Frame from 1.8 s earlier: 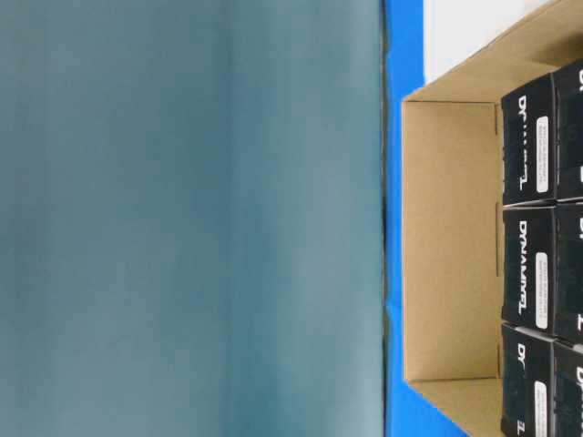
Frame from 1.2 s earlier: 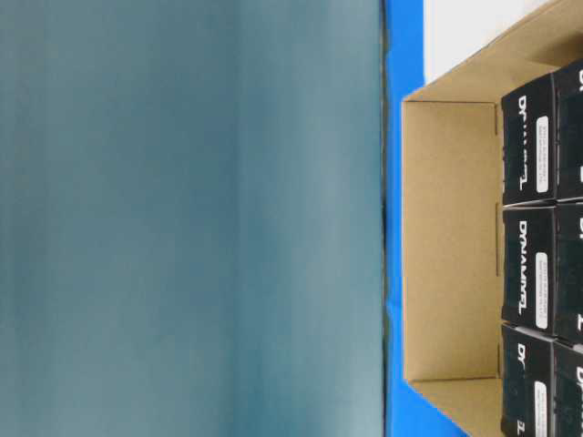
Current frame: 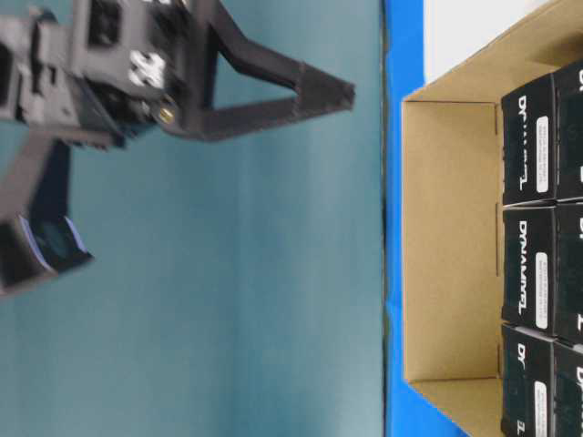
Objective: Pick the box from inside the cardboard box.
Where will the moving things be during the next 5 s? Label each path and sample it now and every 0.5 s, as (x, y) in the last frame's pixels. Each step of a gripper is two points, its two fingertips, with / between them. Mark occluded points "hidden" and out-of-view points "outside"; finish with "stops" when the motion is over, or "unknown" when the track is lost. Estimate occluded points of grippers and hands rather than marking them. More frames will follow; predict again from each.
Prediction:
black Dynamixel box: (545, 141) (545, 141) (545, 141) (545, 141) (546, 142) (546, 142) (534, 143) (518, 146) (507, 150) stops
black robot gripper: (353, 96)/(348, 98) (395, 140)/(387, 142) (404, 161)/(393, 163) (446, 160)/(433, 163) (495, 155)/(481, 158) (545, 150)/(529, 153) (531, 151)/(518, 154) (503, 155)/(492, 158) (461, 160)/(452, 162) (343, 160)/(336, 162) (225, 160)/(219, 162)

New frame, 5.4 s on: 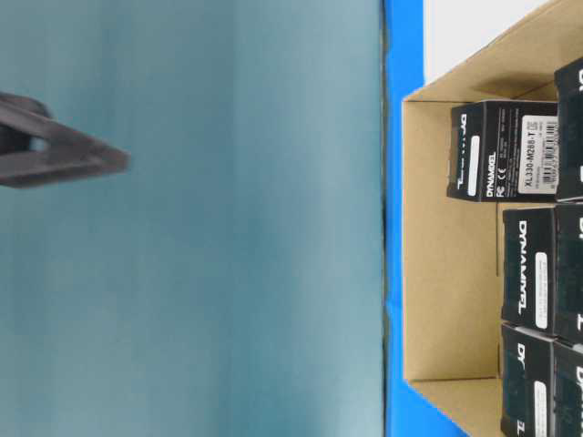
black Dynamixel box: (506, 151) (506, 151) (506, 151) (506, 151) (506, 151) (505, 151) (505, 151) (505, 151) (503, 149) (390, 134) (143, 99)
black robot gripper: (128, 160)/(123, 162) (80, 129)/(76, 131) (178, 121)/(173, 124) (332, 131)/(324, 135) (425, 142)/(410, 147) (478, 150)/(452, 157) (520, 148)/(481, 159) (542, 146)/(500, 158) (537, 145)/(502, 156) (413, 130)/(388, 143) (156, 89)/(149, 108)

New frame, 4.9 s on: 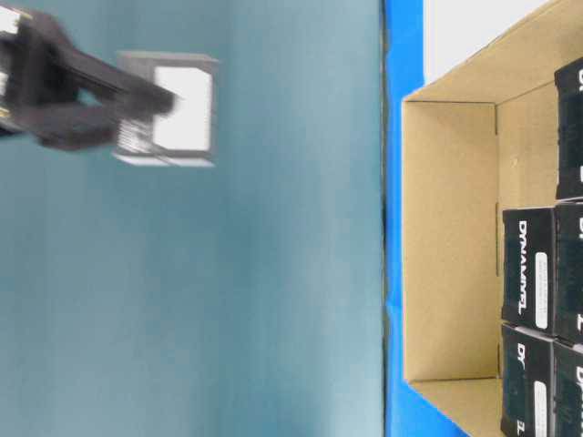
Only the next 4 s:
black Dynamixel box: (161, 109) (54, 45) (145, 24) (335, 4) (438, 7) (466, 21) (471, 13) (471, 12) (473, 7)
black robot gripper: (175, 100)/(167, 118) (63, 33)/(65, 56) (157, 4)/(151, 38) (349, 0)/(332, 20) (459, 1)/(433, 22) (490, 4)/(461, 36) (494, 0)/(466, 29) stops

